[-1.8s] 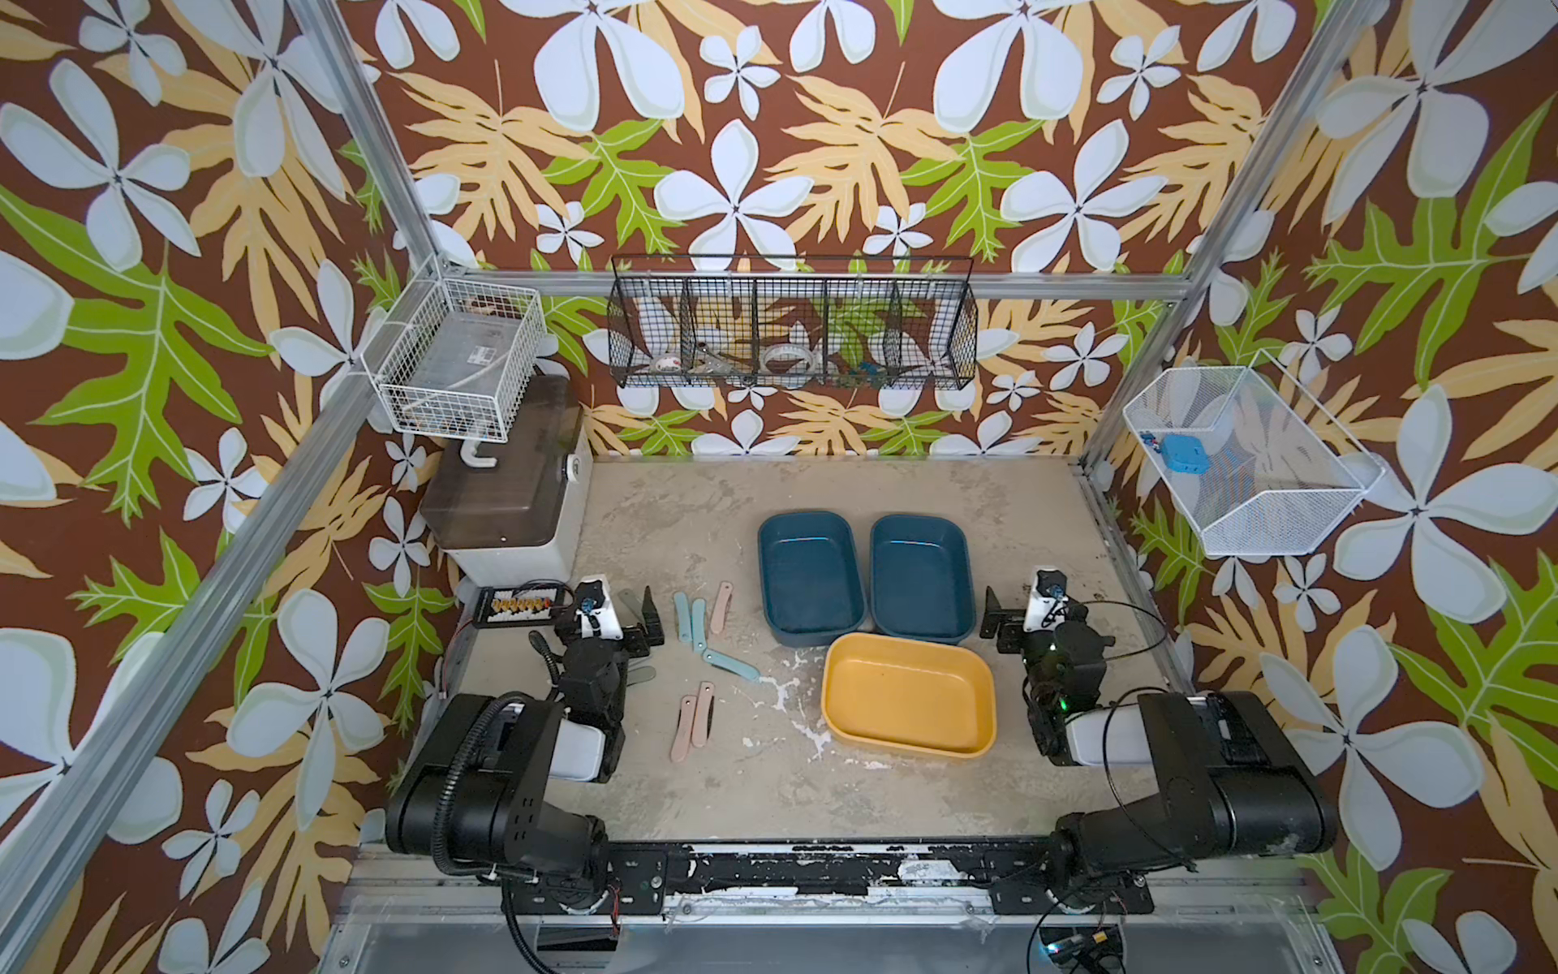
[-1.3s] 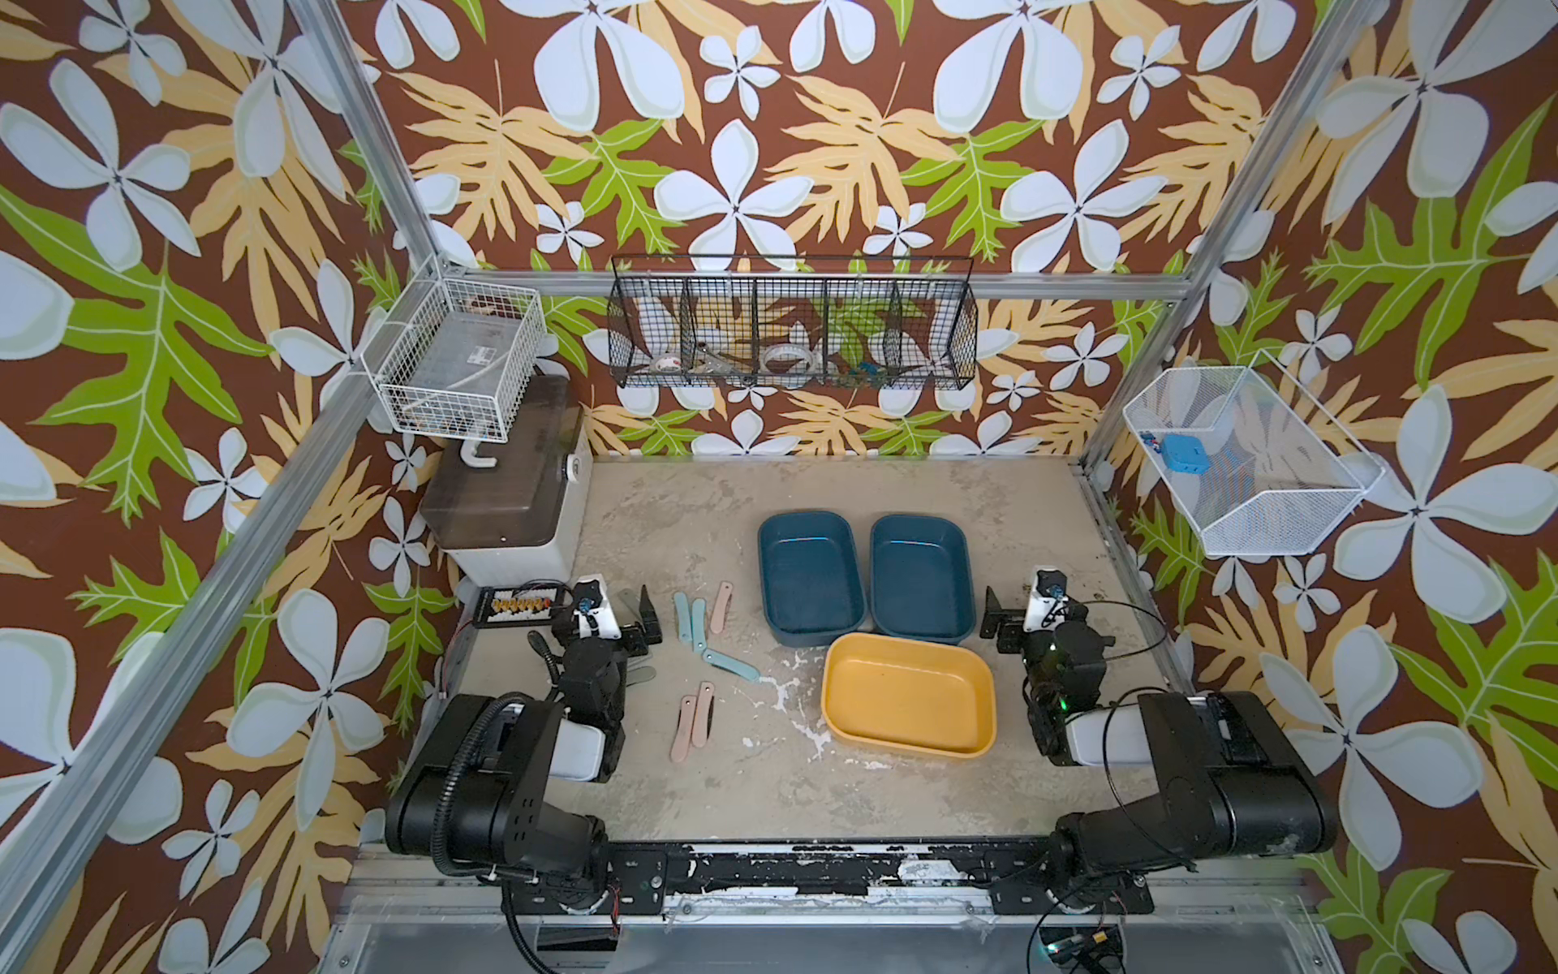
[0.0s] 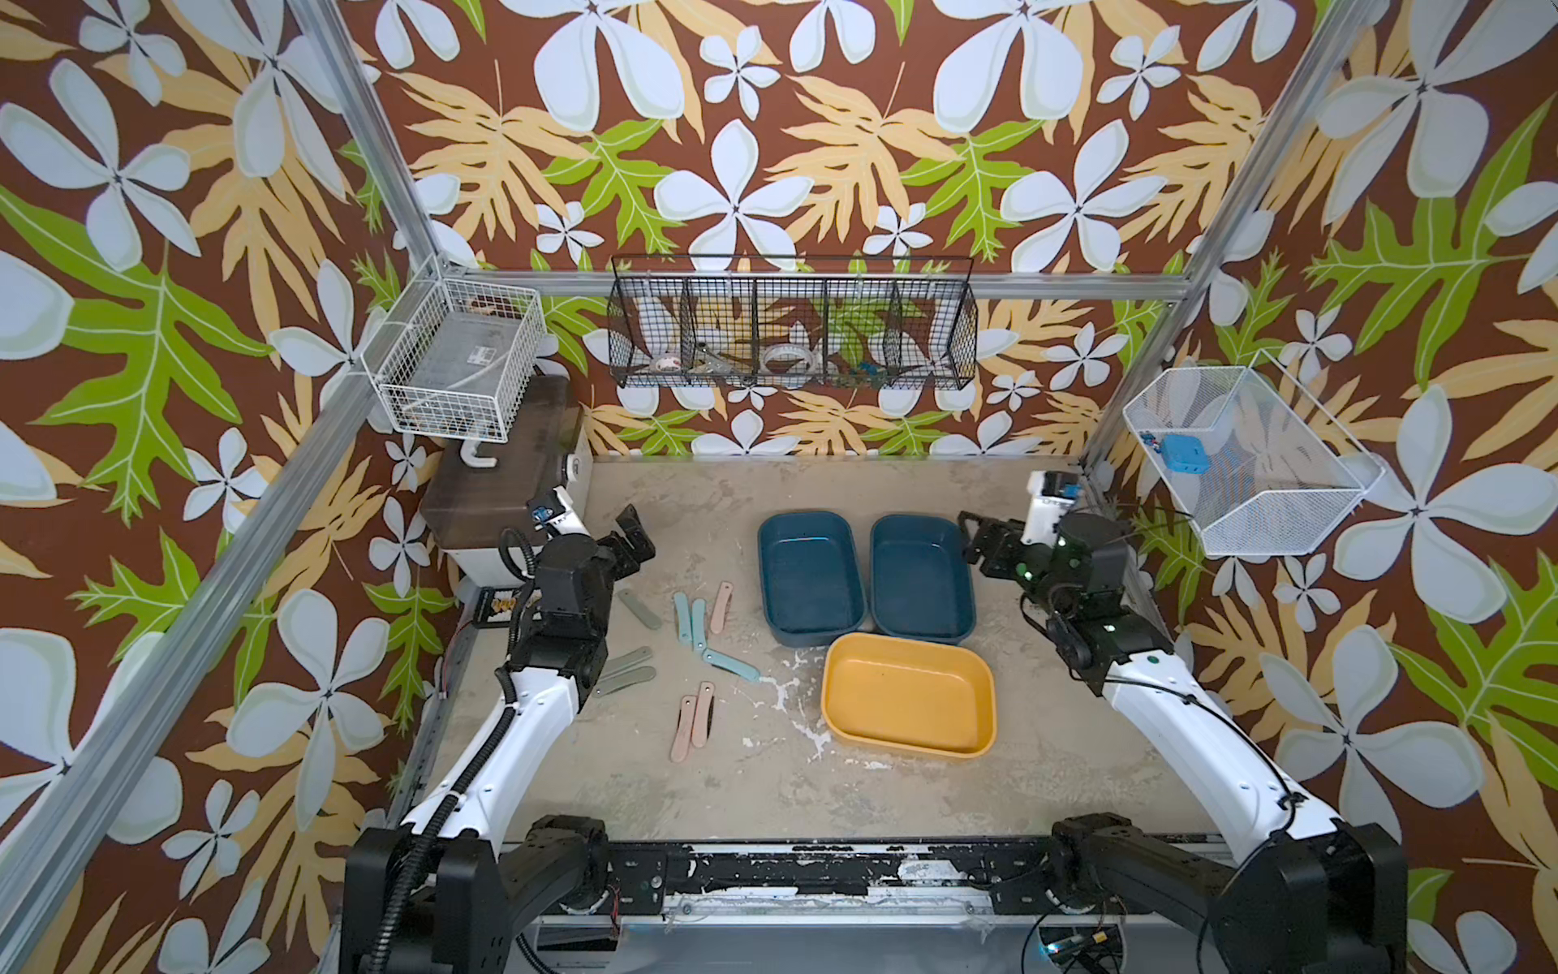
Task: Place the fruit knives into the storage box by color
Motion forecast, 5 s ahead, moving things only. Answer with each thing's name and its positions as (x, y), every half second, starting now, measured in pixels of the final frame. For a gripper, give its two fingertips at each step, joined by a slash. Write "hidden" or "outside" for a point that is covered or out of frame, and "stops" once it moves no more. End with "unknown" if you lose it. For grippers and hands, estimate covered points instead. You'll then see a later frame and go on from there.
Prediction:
light blue fruit knife: (730, 662) (730, 662) hidden hidden hidden hidden hidden hidden hidden (923, 574) (923, 580)
robot's left gripper: (573, 535)/(631, 509) (568, 545)/(626, 516) (536, 554)/(586, 514) (537, 560)/(584, 518) (539, 563)/(585, 520) (542, 565)/(588, 523) (545, 567)/(591, 524) (553, 563)/(598, 522) (577, 553)/(623, 516) (582, 552)/(629, 516) (595, 552)/(643, 518)
robot's right gripper: (957, 516)/(1002, 523) (768, 648)/(797, 617) (722, 685)/(744, 650) (721, 682)/(737, 655) (722, 679)/(732, 661) (725, 674)/(730, 665) (721, 652)/(726, 644) (797, 567)/(805, 560) (907, 557)/(918, 555) (916, 572)/(927, 571) (913, 579)/(931, 578)

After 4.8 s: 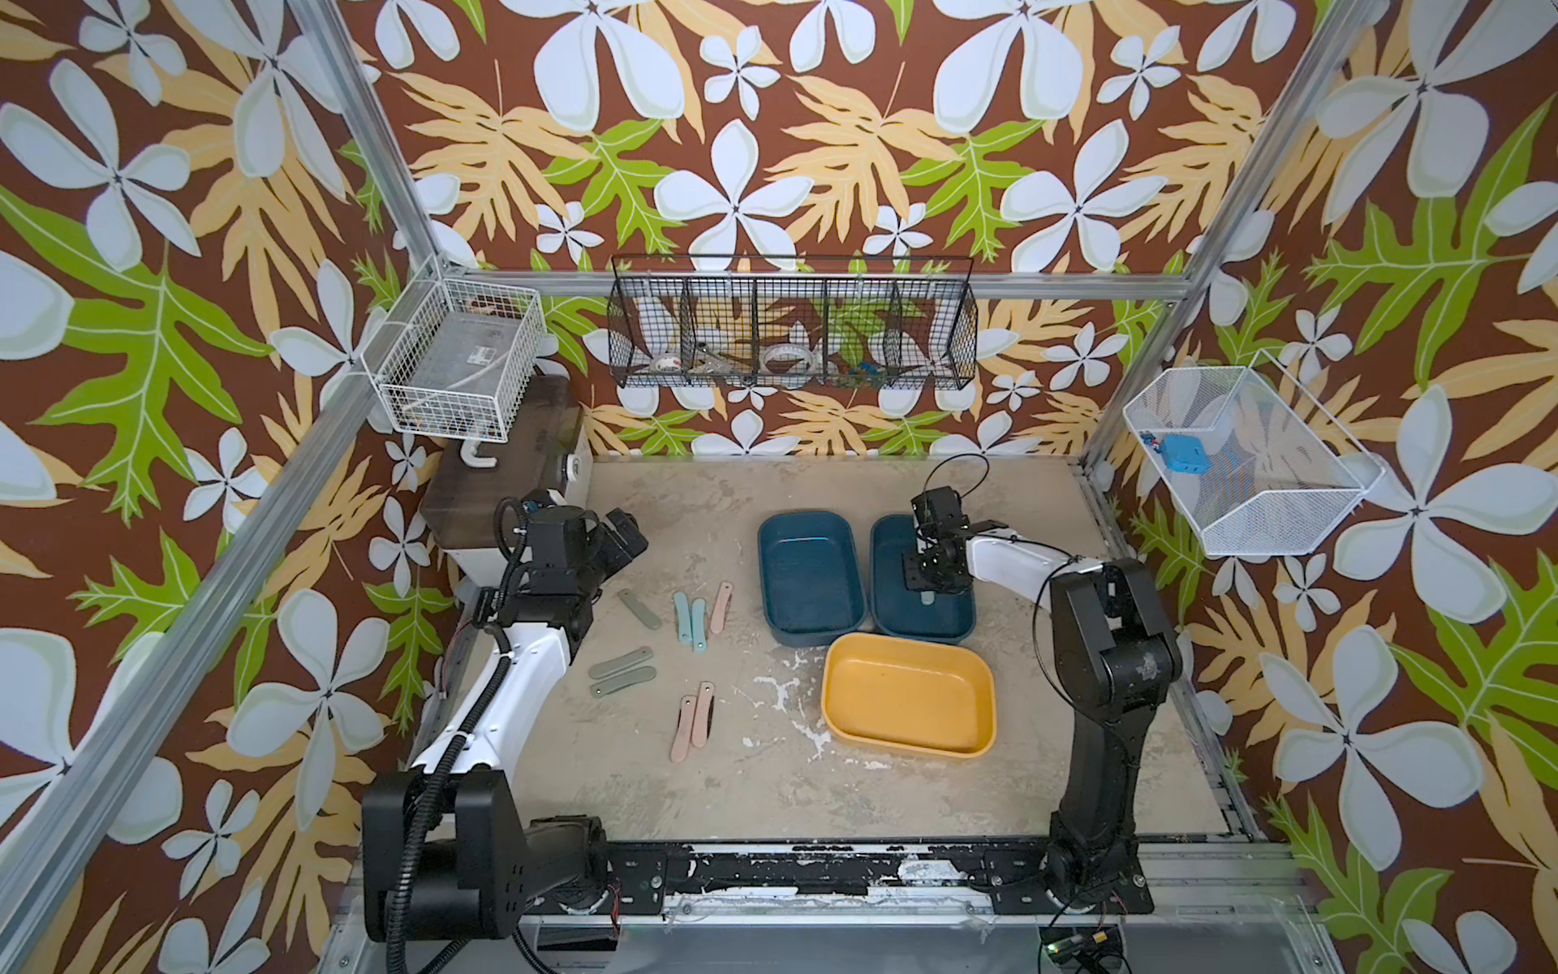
robot's left gripper: (585, 554)/(633, 518) (611, 559)/(657, 527) (615, 588)/(660, 555) (595, 583)/(637, 543) (572, 564)/(615, 522) stops
robot's right gripper: (914, 578)/(931, 577) (910, 549)/(935, 548) (793, 575)/(819, 564) (704, 622)/(728, 610) (684, 630)/(705, 621) (687, 629)/(704, 621) (691, 626)/(707, 619) (701, 631)/(718, 622) (696, 628)/(712, 619) (698, 627)/(710, 620) (699, 613)/(709, 607)

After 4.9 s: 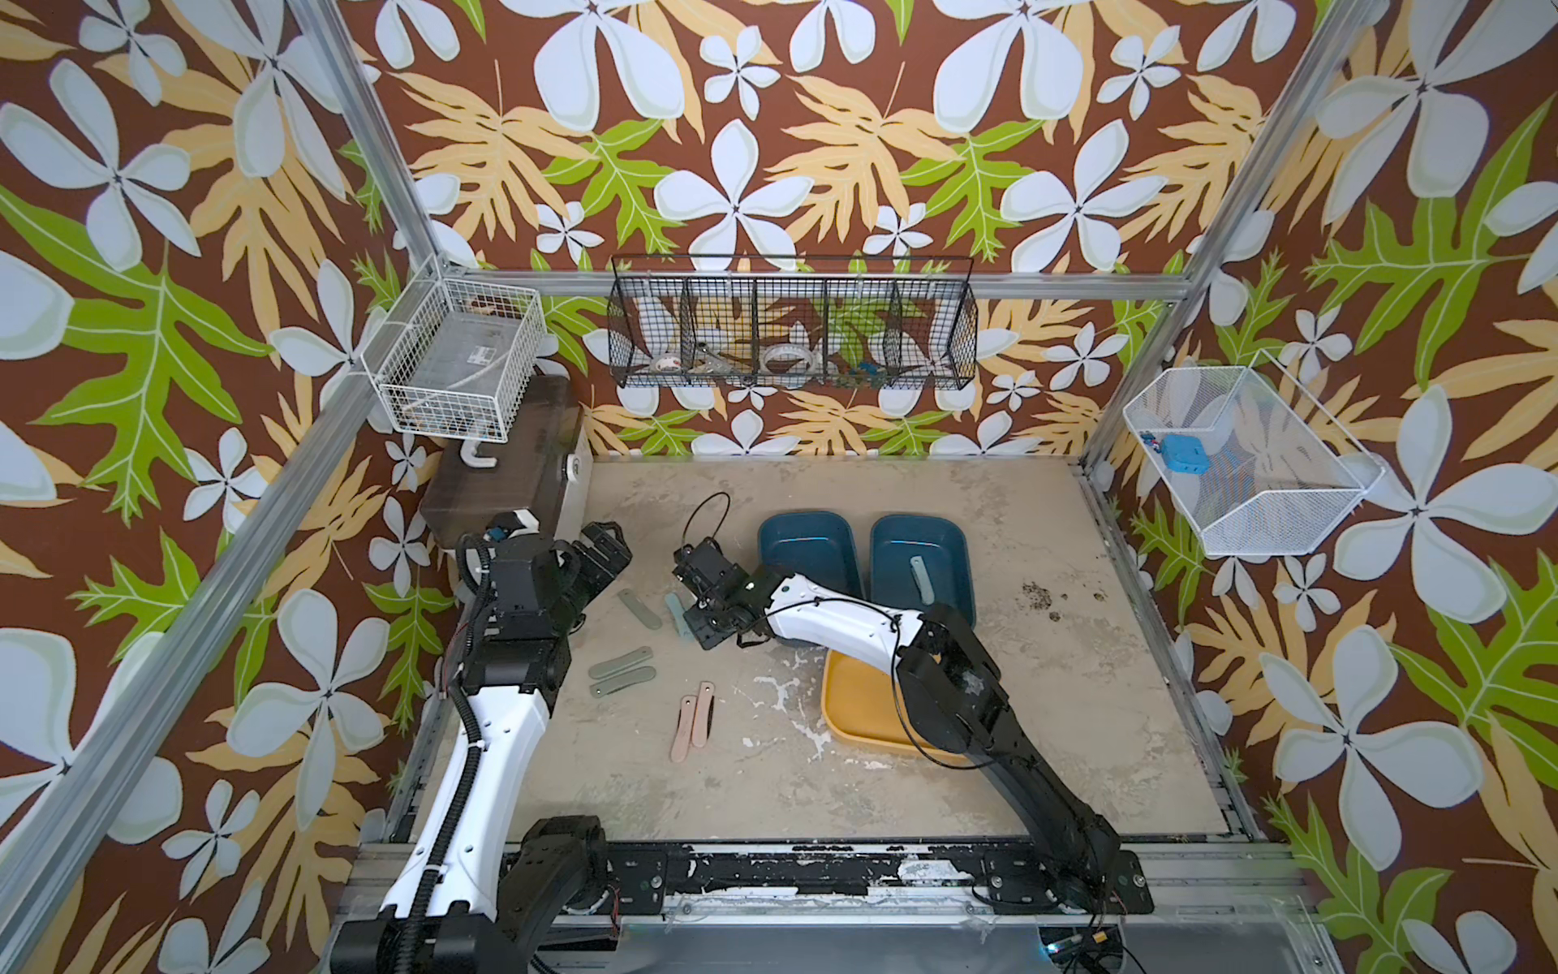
light blue fruit knife: hidden (711, 558) (823, 519) (908, 550) (896, 582) (903, 597) stops
robot's left gripper: (574, 568)/(616, 526) (587, 566)/(629, 526) (702, 550)/(744, 524) (800, 566)/(844, 548) (808, 575)/(853, 558) (802, 577)/(848, 560) (773, 570)/(819, 550) (675, 556)/(717, 528) (603, 567)/(643, 531) (593, 583)/(632, 544) (591, 588)/(629, 548)
robot's right gripper: (702, 622)/(712, 615) (713, 563)/(723, 558) (820, 528)/(832, 525) (905, 554)/(917, 554) (899, 583)/(911, 583) (893, 596)/(912, 595) (883, 547)/(913, 546) (772, 546)/(808, 535) (685, 601)/(715, 584) (675, 630)/(701, 613) (671, 630)/(696, 613)

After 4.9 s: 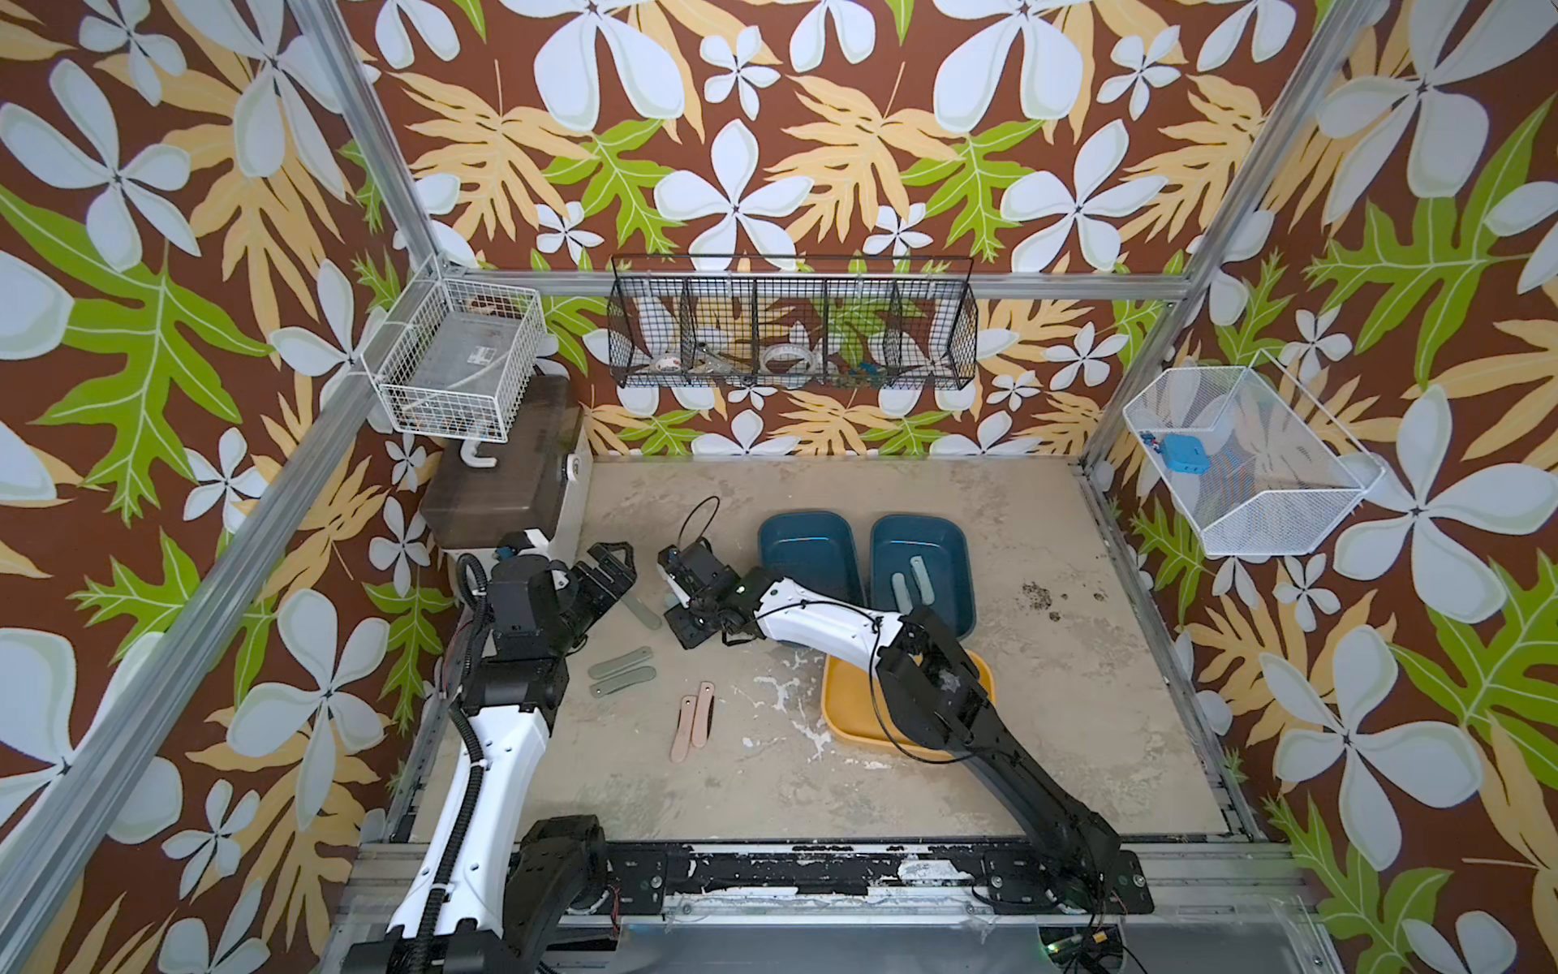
light blue fruit knife: hidden hidden hidden hidden hidden hidden (694, 585) (778, 528) (888, 527) (921, 567) (915, 585)
robot's left gripper: (591, 587)/(629, 546) (591, 590)/(629, 549) (591, 591)/(629, 551) (592, 592)/(629, 551) (593, 593)/(630, 551) (594, 590)/(630, 549) (601, 587)/(636, 547) (672, 561)/(705, 529) (765, 556)/(804, 532) stops
robot's right gripper: (671, 628)/(696, 611) (667, 627)/(691, 611) (668, 624)/(687, 611) (674, 625)/(690, 613) (674, 627)/(686, 618) (682, 625)/(691, 618) (701, 588)/(710, 581) (777, 535)/(788, 531) (903, 536)/(914, 535) (918, 577)/(929, 576) (909, 590)/(921, 590)

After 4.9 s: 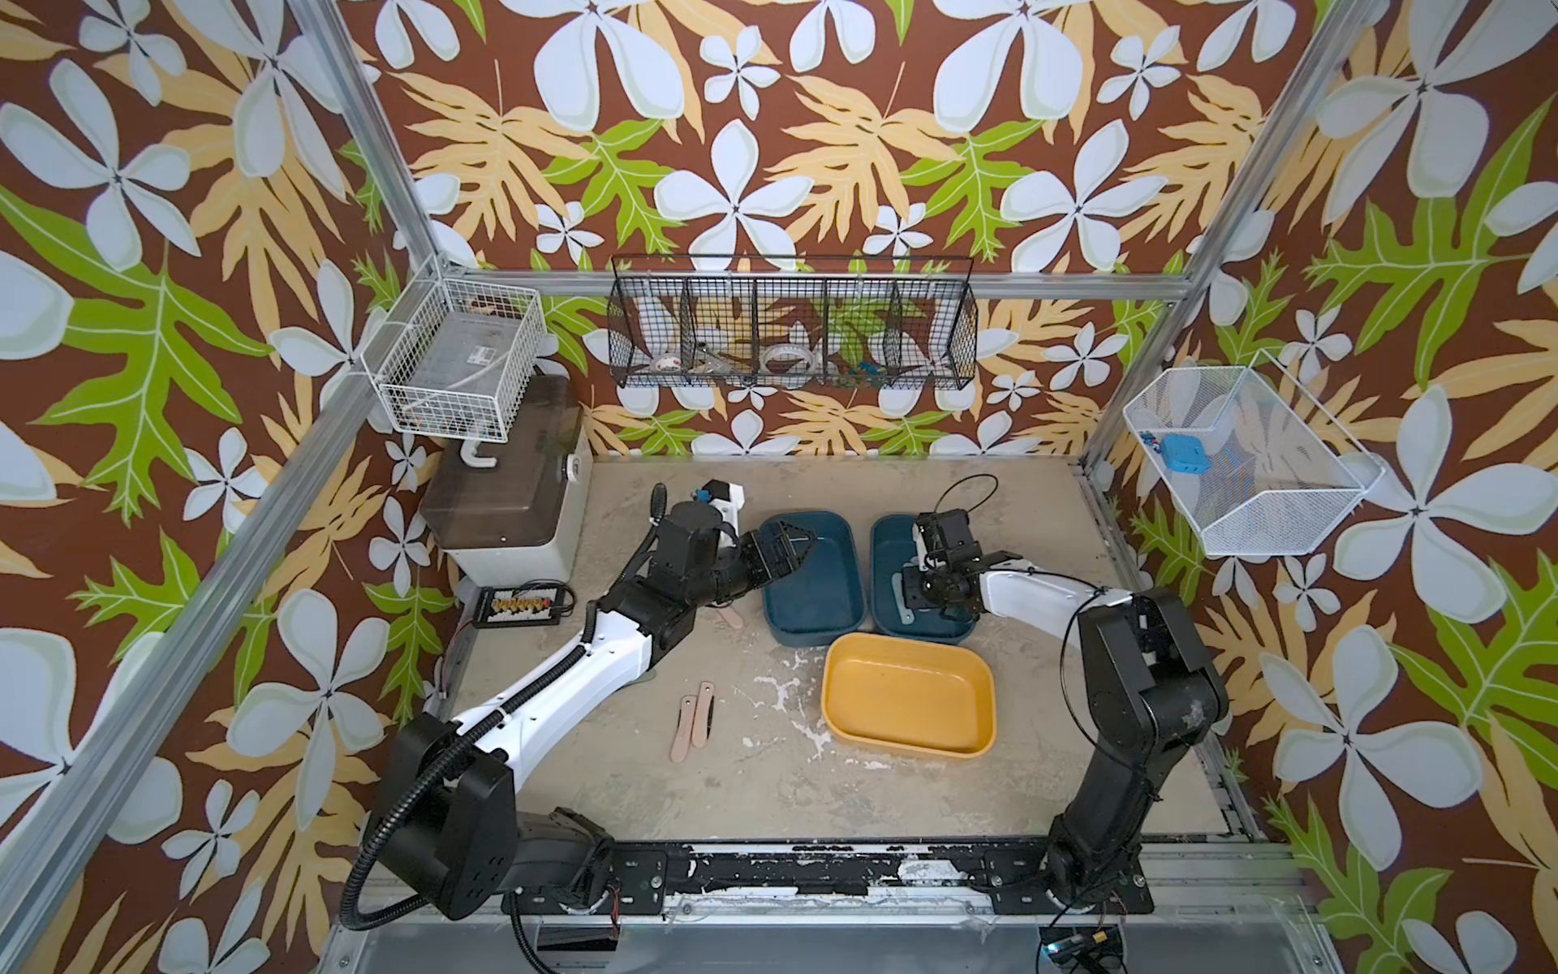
pink fruit knife: (723, 606) (723, 606) (723, 606) (723, 606) (723, 606) hidden hidden hidden hidden (708, 572) (794, 526)
robot's left gripper: (774, 559)/(816, 537) (772, 562)/(814, 540) (755, 556)/(799, 535) (687, 596)/(735, 570) (608, 607)/(655, 569) (599, 599)/(637, 556) (595, 595)/(632, 552) (598, 601)/(635, 559) (599, 602)/(636, 560) (614, 600)/(648, 560) (695, 590)/(728, 559)
robot's right gripper: (910, 590)/(921, 589) (904, 591)/(923, 590) (890, 547)/(913, 546) (792, 603)/(819, 588) (730, 633)/(756, 613) (700, 625)/(722, 605) (717, 617)/(739, 599) (712, 616)/(731, 601) (716, 614)/(724, 608) (711, 577)/(719, 572) (790, 531)/(799, 527)

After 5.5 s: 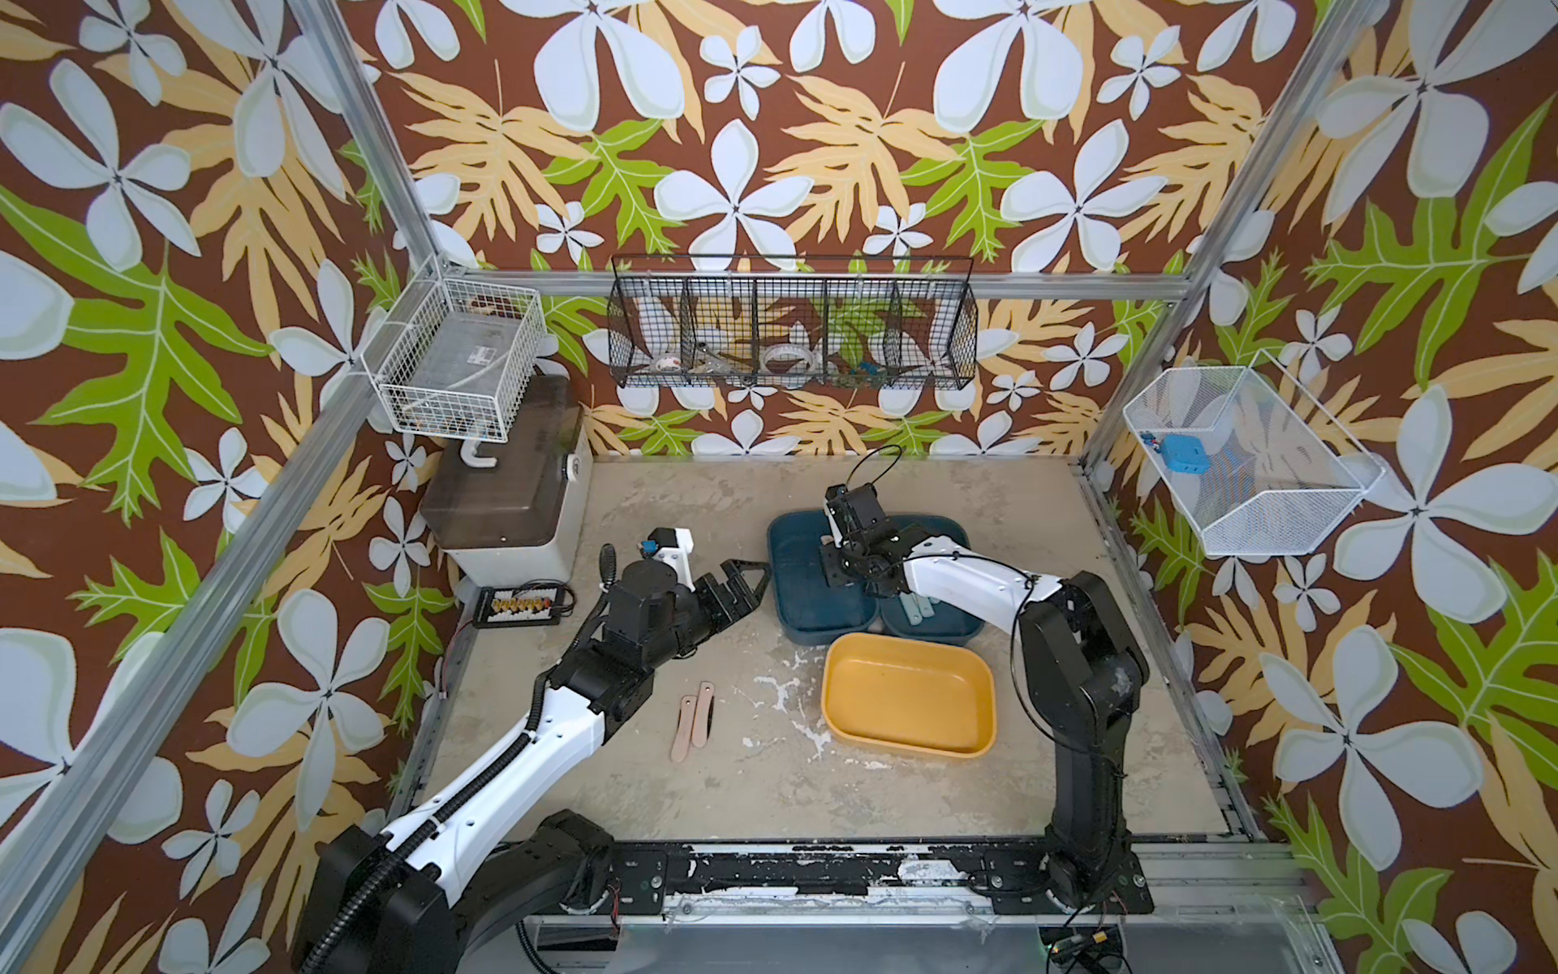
robot's left gripper: (733, 595)/(770, 568) (730, 595)/(768, 568) (726, 600)/(764, 573) (690, 622)/(731, 593) (638, 617)/(680, 583) (619, 618)/(658, 582) (625, 623)/(664, 588) (627, 621)/(666, 587) (631, 617)/(670, 583) stops
robot's right gripper: (830, 561)/(840, 558) (825, 580)/(837, 576) (820, 574)/(836, 570) (775, 571)/(798, 562) (720, 668)/(750, 649) (699, 735)/(732, 713) (690, 742)/(724, 721) (717, 723)/(747, 704) (703, 714)/(728, 698) (707, 706)/(721, 696) (712, 679)/(725, 670)

